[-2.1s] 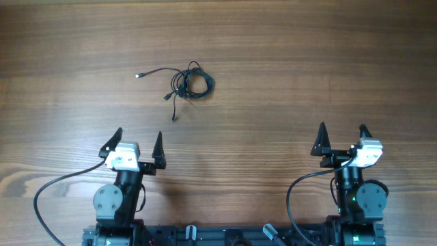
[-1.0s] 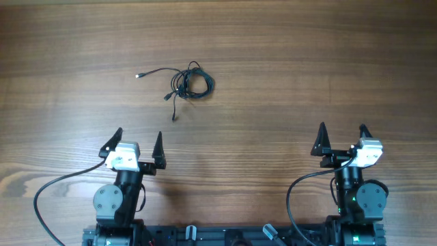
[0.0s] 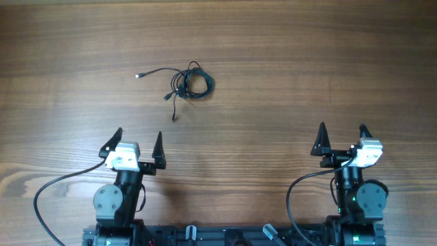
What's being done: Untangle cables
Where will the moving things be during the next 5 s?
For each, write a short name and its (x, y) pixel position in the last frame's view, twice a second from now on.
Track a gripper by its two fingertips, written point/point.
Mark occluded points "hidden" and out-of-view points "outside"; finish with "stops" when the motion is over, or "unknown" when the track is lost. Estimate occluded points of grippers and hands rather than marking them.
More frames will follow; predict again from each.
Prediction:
black cable with silver plug: (186, 82) (186, 82) (186, 82) (186, 82) (186, 82) (186, 82) (186, 86) (190, 107) (190, 106) (218, 124) (221, 125)
long black cable: (191, 85) (191, 85) (191, 85) (191, 85) (191, 85) (191, 85) (192, 89) (194, 109) (193, 108) (221, 126) (224, 127)
robot's left gripper: (122, 129)/(159, 133) (122, 129)/(159, 133) (122, 128)/(159, 133) (117, 119)/(153, 125) (108, 92)/(146, 89) (166, 87)/(178, 79) (181, 95)/(183, 94) (180, 110)/(186, 110) (177, 102)/(186, 103) (210, 122)/(210, 122) (214, 124)/(215, 124)
robot's right gripper: (323, 124)/(360, 125) (323, 124)/(360, 125) (325, 122)/(361, 124) (328, 134)/(369, 117) (321, 87)/(363, 68) (282, 73)/(287, 76) (252, 90)/(259, 92) (257, 99)/(262, 100) (224, 102)/(237, 105) (218, 108)/(227, 112) (228, 117)/(236, 121)

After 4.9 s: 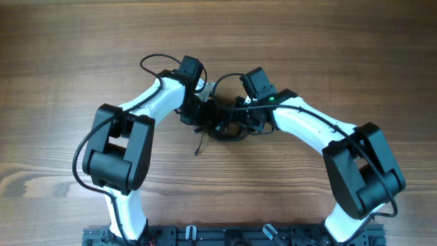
black cable with silver plug: (221, 125) (221, 123) (223, 125) (225, 125) (226, 122) (218, 117) (207, 112) stops
long black cable: (224, 127) (224, 126) (225, 127) (228, 128) (230, 125) (222, 119) (209, 114) stops
robot's left gripper: (215, 125)/(216, 125) (214, 123)/(214, 123) (217, 127)/(218, 127) (218, 129)/(218, 129) (218, 128)/(218, 128) (212, 108)/(212, 108) (193, 90)/(212, 92) (211, 117)/(224, 120) (205, 112)/(219, 116) (198, 117)/(210, 120) (192, 99)/(202, 101)
robot's right gripper: (228, 119)/(236, 123) (220, 119)/(230, 125) (222, 113)/(228, 119) (232, 114)/(232, 114) (257, 95)/(257, 95) (258, 93)/(277, 107) (275, 78)/(291, 95) (278, 86)/(294, 102) (278, 88)/(295, 104) (278, 91)/(296, 107) (264, 96)/(284, 109)

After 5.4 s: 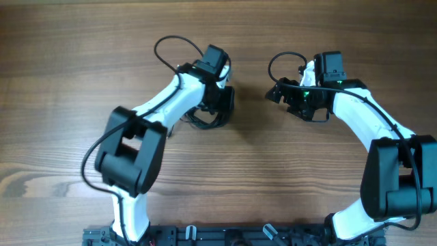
black cable with silver plug: (203, 113) (202, 114) (203, 108) (210, 83) (215, 90) (217, 104) (218, 108) (220, 104) (226, 110) (232, 114) (237, 116)
long black cable: (206, 115) (204, 116) (206, 110) (214, 85) (220, 92) (226, 110) (228, 115) (229, 108) (236, 114) (243, 115) (248, 117)
robot's left gripper: (221, 107)/(234, 108) (209, 110)/(233, 110) (210, 111)/(229, 110) (216, 64)/(216, 64) (211, 67)/(211, 67) (199, 100)/(211, 69) (214, 97)/(232, 98) (222, 106)/(222, 106) (232, 111)/(232, 111) (243, 108)/(243, 108) (249, 109)/(249, 109)
robot's right gripper: (267, 96)/(287, 109) (268, 96)/(289, 109) (268, 96)/(289, 109) (255, 92)/(271, 99) (251, 83)/(256, 91) (246, 106)/(260, 112) (262, 119)/(267, 122) (259, 110)/(268, 113) (247, 109)/(258, 110) (249, 115)/(262, 117) (259, 114)/(274, 115)

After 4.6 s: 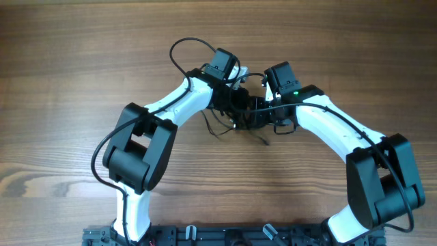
black cable with silver plug: (234, 115) (238, 117) (241, 117) (242, 117) (241, 111) (236, 95) (231, 93) (225, 111) (224, 115) (224, 115) (227, 101)
long black cable: (244, 115) (249, 118) (254, 118) (256, 118) (251, 113) (237, 102) (227, 103) (221, 123) (220, 126) (220, 126) (222, 118)
robot's left gripper: (247, 107)/(247, 107) (249, 109)/(250, 109) (254, 107)/(254, 107) (257, 108)/(257, 108) (256, 108)/(256, 108) (255, 79)/(255, 79) (191, 75)/(191, 75) (206, 80)/(235, 85) (223, 106)/(229, 107) (219, 107)/(226, 108) (221, 82)/(221, 82)
robot's right gripper: (251, 116)/(265, 118) (259, 114)/(275, 115) (268, 117)/(276, 118) (274, 116)/(281, 117) (268, 119)/(268, 119) (273, 72)/(273, 72) (343, 62)/(346, 63) (293, 71)/(311, 74) (258, 96)/(266, 99) (245, 123)/(252, 126) (252, 85)/(259, 87)

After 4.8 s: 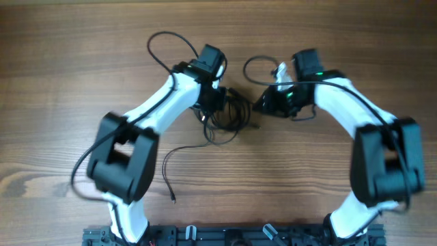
black cable with silver plug: (223, 113) (232, 82) (229, 71) (179, 54) (137, 60) (136, 87) (138, 108) (135, 110) (118, 104) (99, 105) (82, 111)
long black cable: (220, 126) (225, 106) (237, 113) (244, 110) (246, 101) (247, 98) (246, 93) (243, 85) stops
robot's left gripper: (217, 106)/(217, 106) (228, 59)/(228, 59) (248, 50)/(248, 50) (122, 8)/(122, 8) (93, 9)/(93, 9) (91, 37)/(91, 37) (123, 109)/(128, 106) (139, 139)/(150, 133) (128, 109)/(128, 109) (73, 126)/(73, 126) (28, 95)/(47, 67)
robot's right gripper: (254, 109)/(260, 111) (246, 82)/(252, 83) (240, 81)/(254, 84) (267, 77)/(291, 83) (262, 80)/(288, 85) (258, 86)/(284, 90) stops

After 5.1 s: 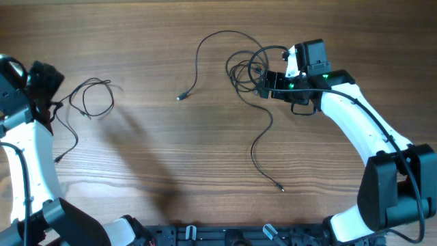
long black cable: (243, 85) (243, 85) (243, 85) (240, 89) (237, 95) (225, 113) (221, 121) (223, 121) (225, 120) (229, 118) (233, 116)
robot's left gripper: (46, 81)/(54, 68) (151, 67)/(175, 57) (199, 81)/(208, 80) (202, 45)/(202, 45) (204, 33)/(204, 33) (190, 24)/(190, 24) (191, 25)/(191, 25) (160, 35)/(160, 35) (148, 72)/(181, 62) (178, 102)/(207, 96) (191, 104)/(206, 97)
robot's right gripper: (258, 87)/(284, 92) (266, 85)/(283, 89) (262, 81)/(287, 89) (260, 82)/(285, 88) (264, 66)/(289, 51) (219, 99)/(228, 71) (175, 111)/(179, 83) (184, 106)/(185, 106) (188, 52)/(188, 52) (204, 34)/(204, 33) (205, 36)/(205, 35)

